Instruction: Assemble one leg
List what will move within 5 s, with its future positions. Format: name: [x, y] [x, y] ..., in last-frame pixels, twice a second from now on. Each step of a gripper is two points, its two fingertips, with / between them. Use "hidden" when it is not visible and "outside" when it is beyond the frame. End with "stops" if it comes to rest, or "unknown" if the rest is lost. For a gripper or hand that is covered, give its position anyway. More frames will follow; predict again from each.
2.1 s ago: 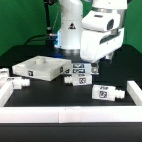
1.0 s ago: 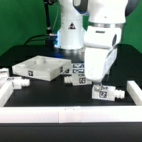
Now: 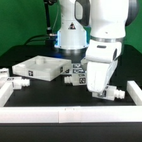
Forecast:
white threaded table leg: [108, 93] [106, 80] [104, 68] [108, 60] [110, 63] [119, 65] [115, 68] [114, 70] stops
gripper: [102, 96]/[105, 90] [94, 75]/[95, 72] [90, 72]/[91, 69] [104, 64]/[105, 62] [105, 65]/[105, 63] [116, 68]/[116, 66] [111, 71]/[111, 69] [110, 72]/[111, 69] [101, 61]/[103, 58] [102, 66]/[104, 62] [89, 72]/[90, 67]

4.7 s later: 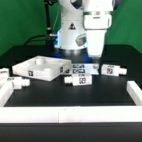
white threaded table leg: [79, 79] [79, 79] [79, 79] [78, 78] [78, 75] [81, 69] [85, 68] [87, 68] stops
gripper: [98, 67]/[99, 63] [88, 77]/[89, 71] [85, 82]/[87, 75] [85, 81]/[87, 77] [86, 73]/[87, 70] [87, 71]/[89, 68] [94, 71]/[95, 68] [93, 71]/[95, 67] [74, 57]/[80, 51] [72, 58]/[77, 52] [40, 60]/[49, 55]

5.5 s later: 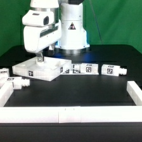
white square tabletop: [42, 68] [42, 68] [42, 68] [42, 68] [43, 68] [43, 67] [45, 61] [60, 58] [71, 59] [73, 60] [87, 68]
gripper: [41, 61]/[49, 55] [29, 64]/[37, 58] [27, 66]/[36, 59] [26, 72]/[35, 64] [25, 75]/[34, 68] [29, 72]/[31, 71] [29, 70]/[30, 70] [39, 56]/[40, 56] [45, 58]/[47, 58] [47, 58]/[49, 58] [63, 66]/[65, 66]

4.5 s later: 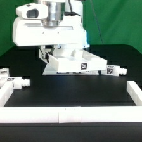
white square tabletop: [73, 60] [87, 68] [97, 76] [100, 86] [105, 92] [106, 94] [107, 95] [108, 96] stops
gripper: [47, 58]/[49, 58] [63, 66]/[65, 66] [63, 67]/[65, 67] [69, 80]/[71, 80] [74, 88]/[76, 88] [73, 92]/[76, 92] [73, 92]/[75, 92] [74, 94]/[76, 94] [73, 94]/[76, 94] [62, 84]/[85, 84] [63, 69]/[87, 70]

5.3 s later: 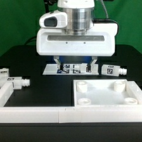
gripper: [63, 69]/[87, 70] [63, 69]/[86, 69] [68, 63]/[91, 65] [71, 63]/[94, 65] [87, 60]/[108, 64] [87, 60]/[108, 64] [99, 56]/[114, 63] [100, 57]/[114, 63] [108, 59]/[118, 67] [108, 60]/[116, 68] [109, 65]/[117, 73]

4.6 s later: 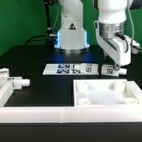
white threaded table leg: [114, 70] [113, 70] [112, 69] [118, 71] [117, 71] stops
gripper: [108, 61]/[116, 69] [109, 65]/[117, 73] [111, 68]/[115, 71] [119, 68]/[124, 71] [116, 70]/[122, 72] [115, 70]/[122, 72] [109, 68]/[124, 72] [99, 64]/[116, 67] [101, 65]/[118, 69] [102, 66]/[118, 72] [105, 69]/[121, 76]

